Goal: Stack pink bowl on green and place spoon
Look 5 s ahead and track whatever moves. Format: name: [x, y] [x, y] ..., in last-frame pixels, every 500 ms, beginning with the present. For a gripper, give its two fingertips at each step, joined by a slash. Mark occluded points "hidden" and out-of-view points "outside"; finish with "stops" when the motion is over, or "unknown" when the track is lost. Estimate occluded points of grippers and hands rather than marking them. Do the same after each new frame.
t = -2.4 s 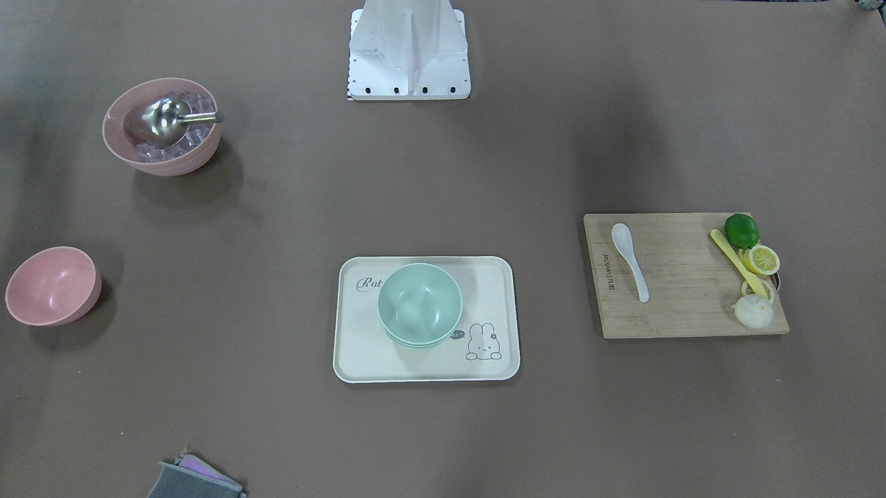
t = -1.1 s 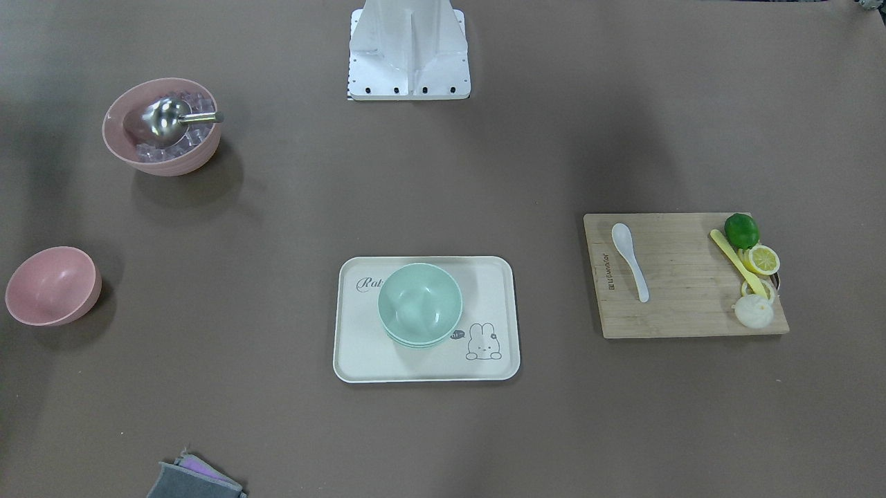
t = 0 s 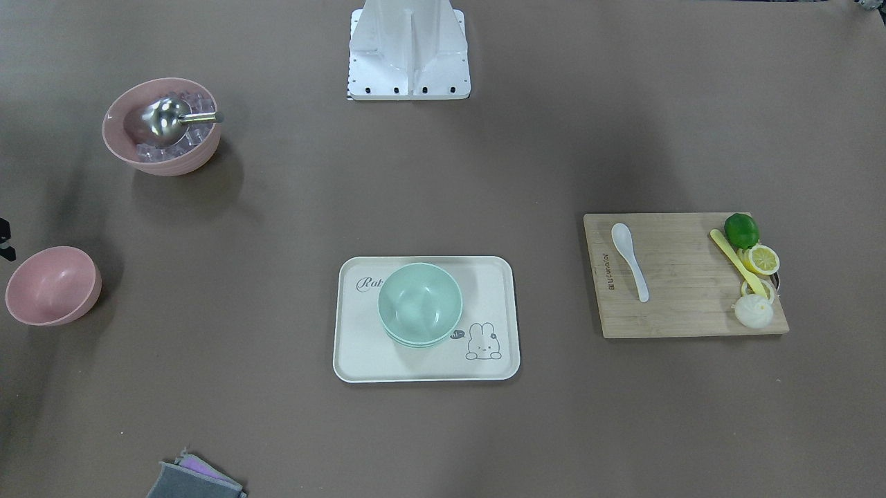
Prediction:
small pink bowl: [53, 286] [53, 286] [53, 286] [54, 285] [90, 289] [203, 312] [316, 310] [409, 296] [413, 297] [417, 298] [421, 299]
robot's right gripper: [7, 260]/outside [27, 282]/outside [26, 289]/outside [27, 291]/outside [22, 301]/[19, 302] [131, 331]/[128, 331] [302, 313]/[299, 313] [390, 295]/[387, 295] [391, 297]/[388, 297] [383, 297]/[380, 296] [385, 296]/[381, 295]

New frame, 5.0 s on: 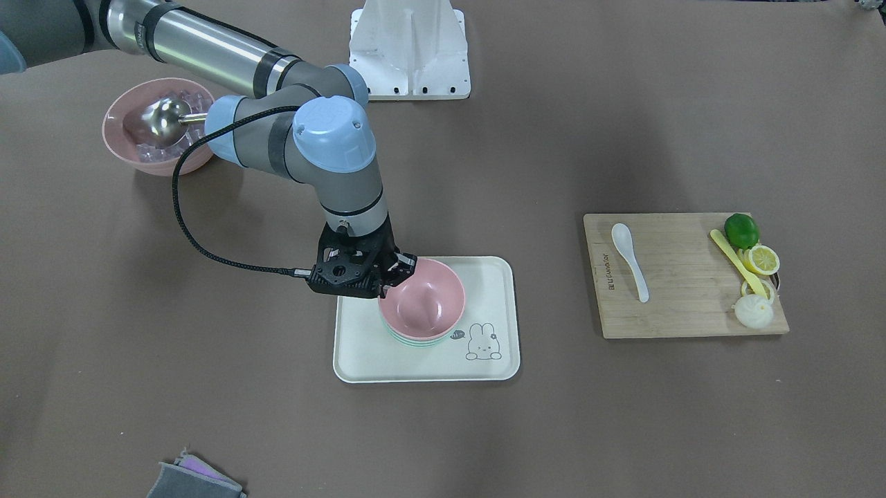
white spoon: [630, 259] [630, 259] [630, 259] [630, 259] [630, 259] [630, 259] [630, 259] [630, 259] [619, 259] [607, 259] [554, 268]
robot's left gripper: outside outside outside/[843, 239] [771, 263]/[721, 266] [691, 275]/[645, 282] [668, 279]/[631, 284] [650, 277]/[625, 280] [645, 277]/[626, 279] [638, 278]/[630, 278] [622, 276]/[613, 277] [566, 286]/[557, 288]
robot's right gripper: [384, 295]/[381, 295] [386, 306]/[349, 302] [309, 327]/[248, 327] [143, 335]/[76, 346] [3, 313]/outside outside outside outside outside outside outside

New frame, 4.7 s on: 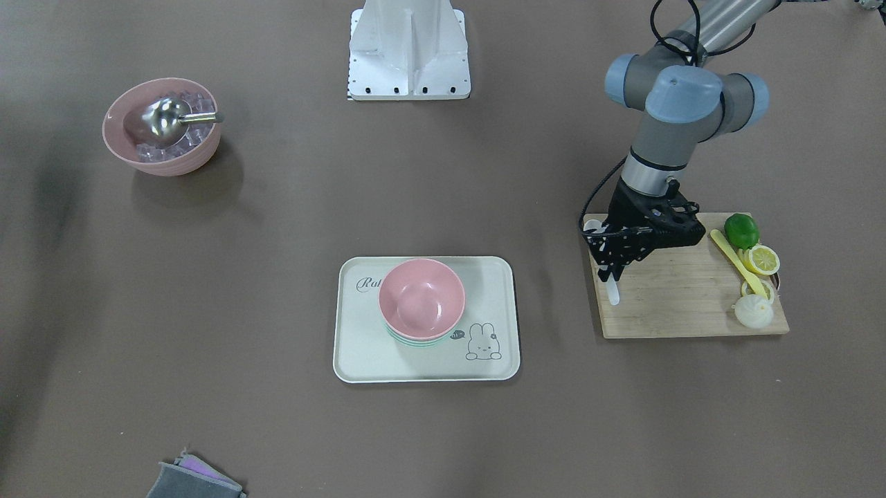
white spoon: [602, 259] [525, 273] [466, 284] [437, 298] [440, 312] stops
robot's left gripper: [605, 281]/[596, 282] [541, 294]/[532, 297] [463, 314]/[453, 318] [447, 307]/[437, 310] [453, 298]/[424, 307] [522, 276]/[466, 282] [735, 258]/[665, 251] outside/[863, 207] outside outside outside

